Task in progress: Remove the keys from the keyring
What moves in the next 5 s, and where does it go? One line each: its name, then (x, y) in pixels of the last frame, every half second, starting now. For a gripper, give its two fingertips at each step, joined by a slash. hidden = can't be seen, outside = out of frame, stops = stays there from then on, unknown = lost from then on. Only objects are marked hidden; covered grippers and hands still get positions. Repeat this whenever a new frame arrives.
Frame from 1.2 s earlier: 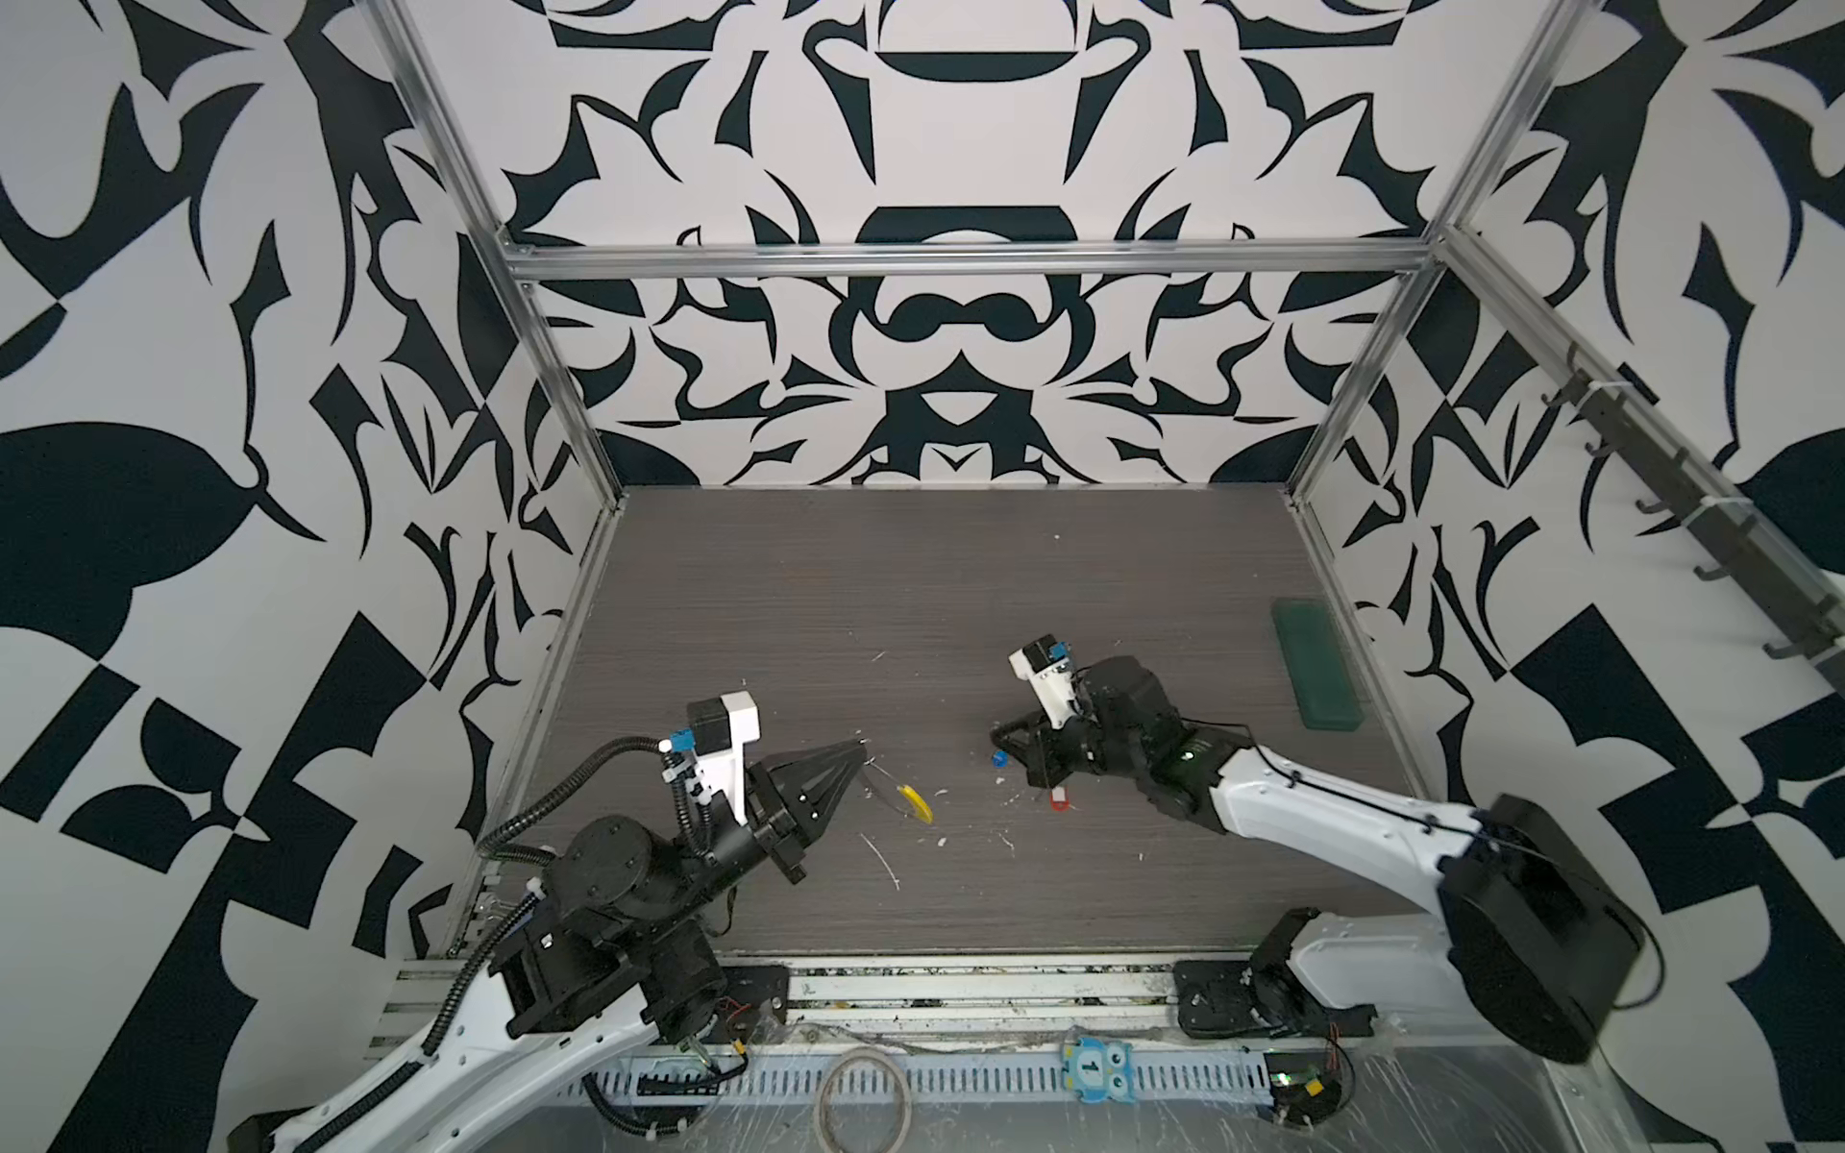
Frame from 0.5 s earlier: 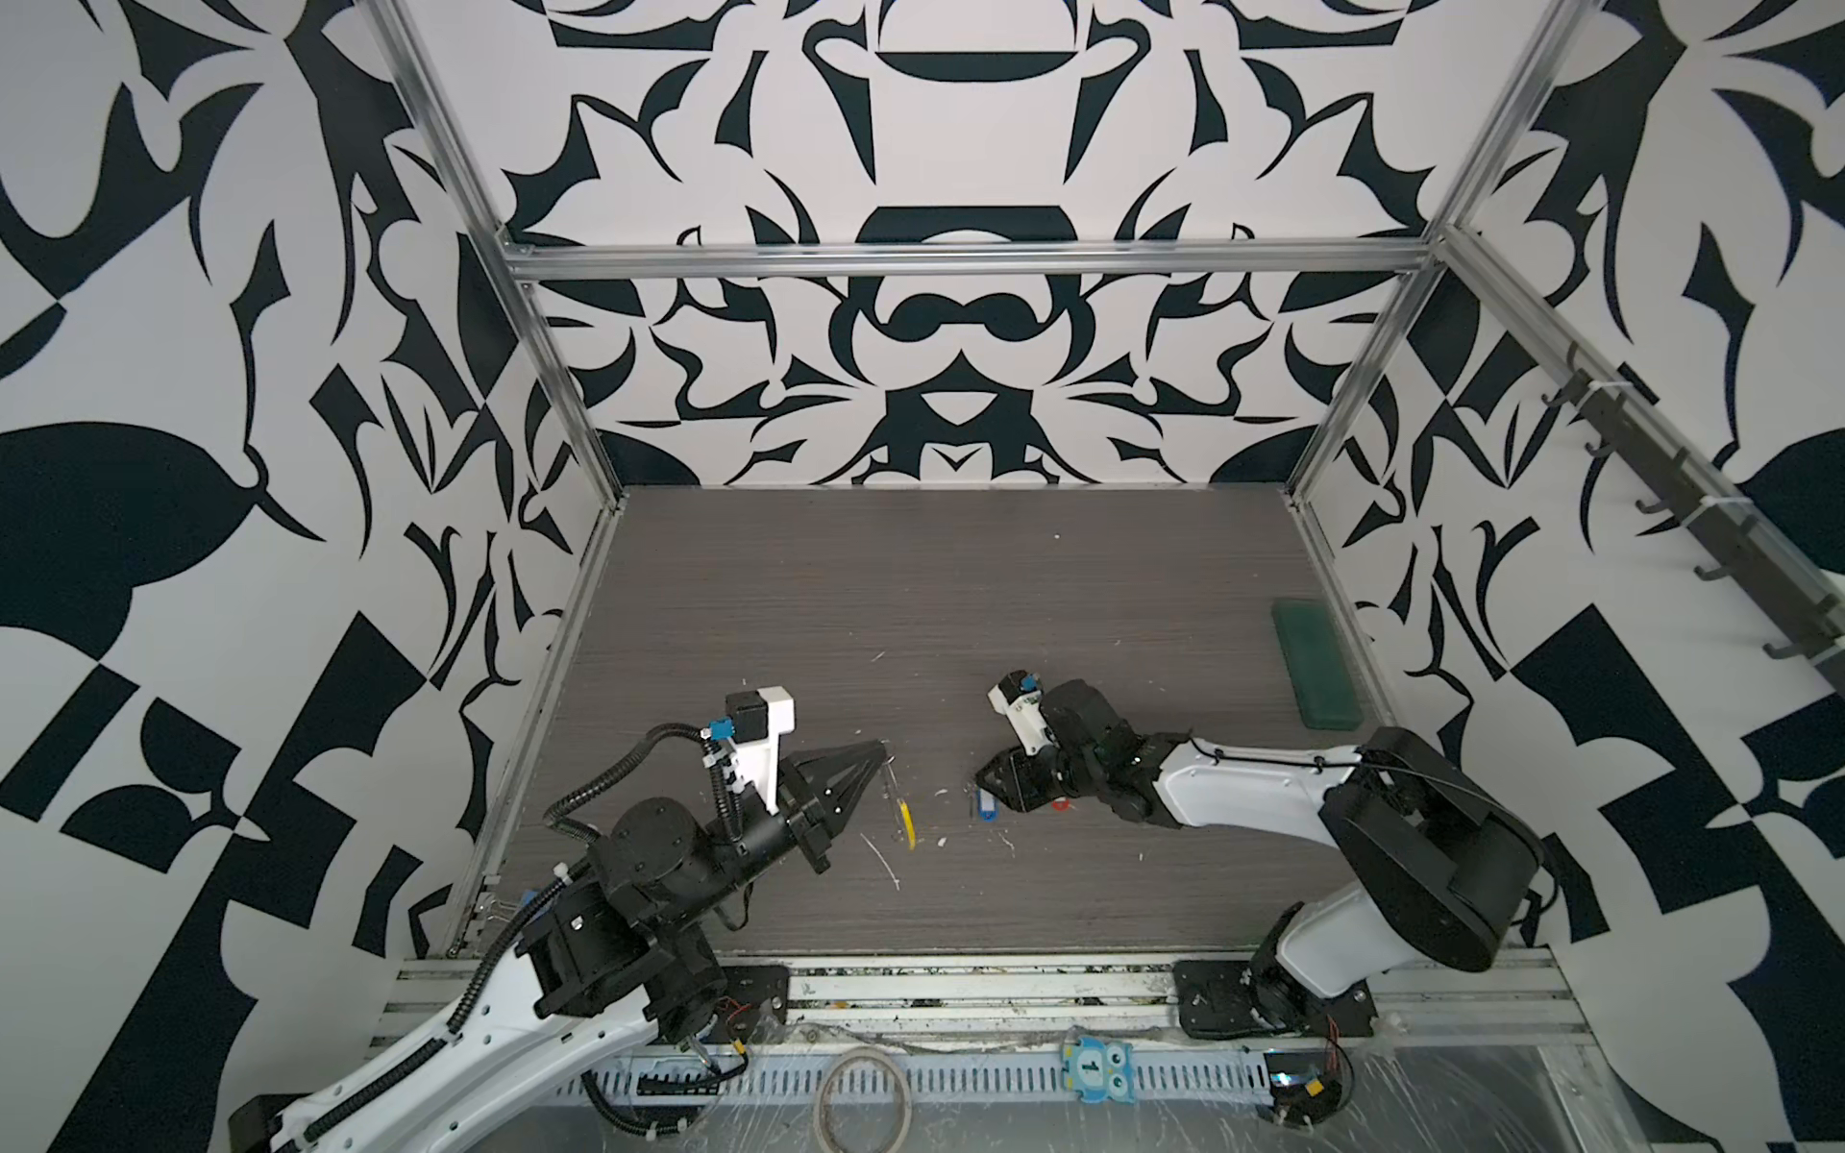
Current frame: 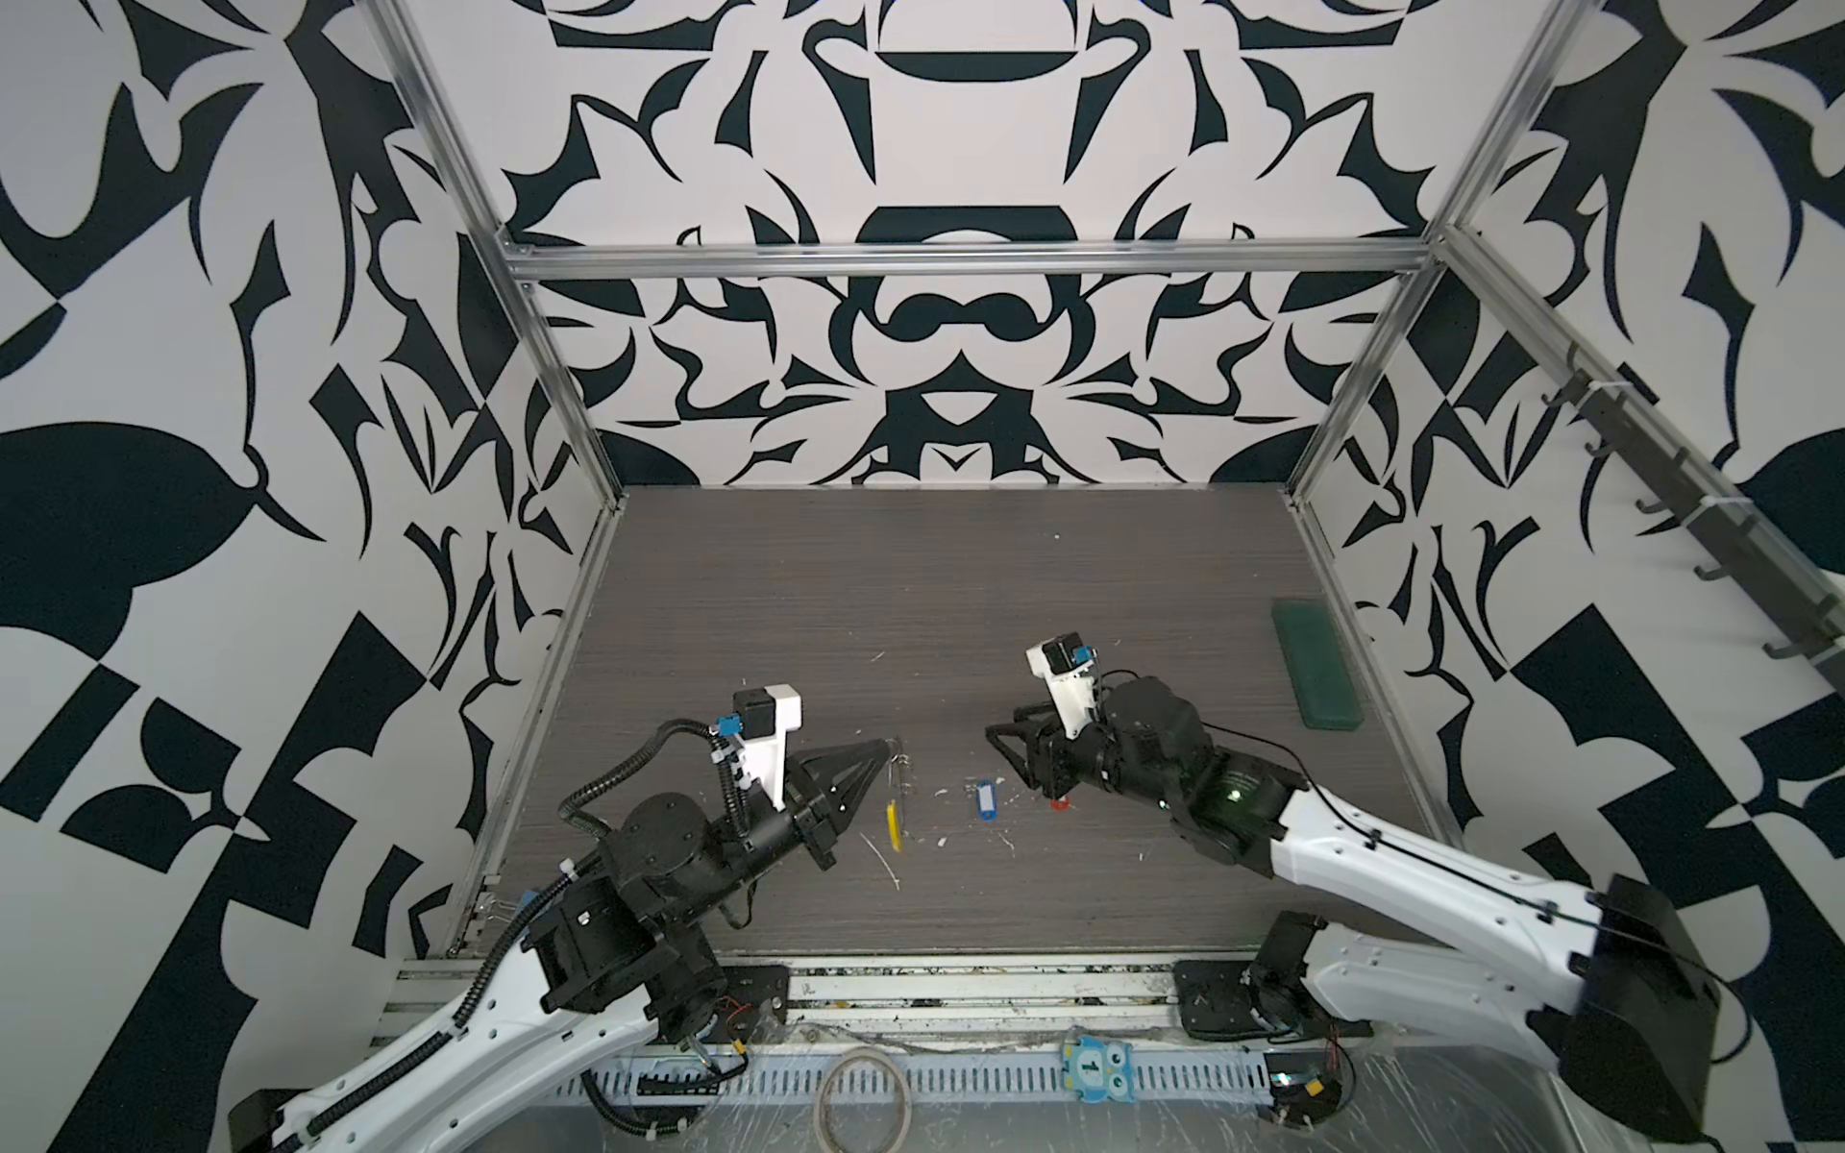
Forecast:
left gripper: (885, 741)/(891, 749) (879, 732)/(885, 741) (882, 729)/(888, 738) (860, 721)/(893, 748) (843, 717)/(895, 755) (842, 719)/(894, 757) (814, 683)/(869, 720) (769, 621)/(828, 656) (720, 568)/(780, 607) (696, 615)/(750, 643) (679, 627)/(731, 649)
right gripper: (986, 732)/(1018, 712) (893, 816)/(924, 758) (885, 778)/(899, 749) (898, 755)/(903, 745) (900, 757)/(905, 748) (893, 750)/(908, 757) (927, 731)/(956, 747) (987, 714)/(1030, 727) (1041, 697)/(1093, 709) (1063, 695)/(1120, 711) (1121, 663)/(1176, 672)

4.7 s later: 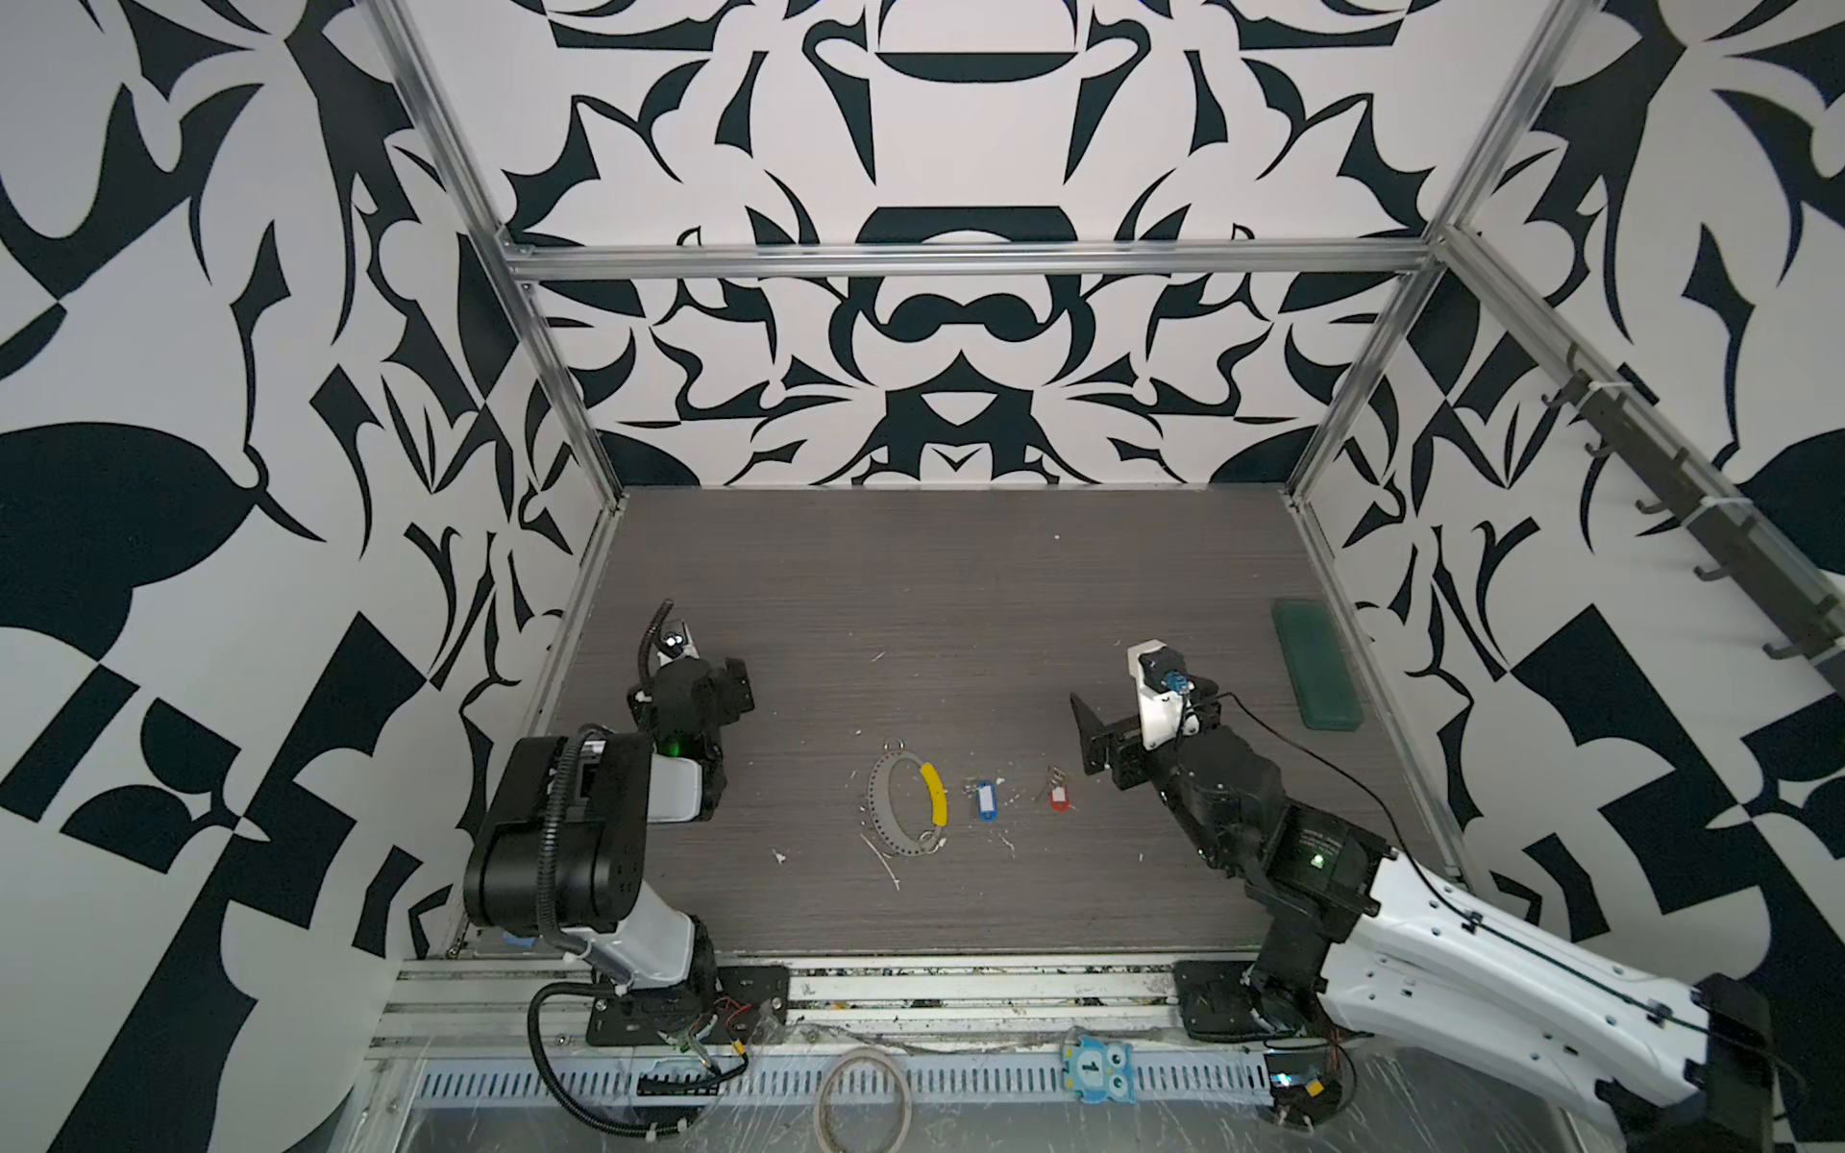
right gripper: (1072, 695)/(1130, 712) (1154, 642)/(1207, 645) (1160, 660)/(1208, 660) (1161, 666)/(1207, 666) (1165, 660)/(1211, 660) (1165, 660)/(1211, 660) (1169, 646)/(1217, 647) (1181, 605)/(1234, 609) (1154, 670)/(1200, 670) stops

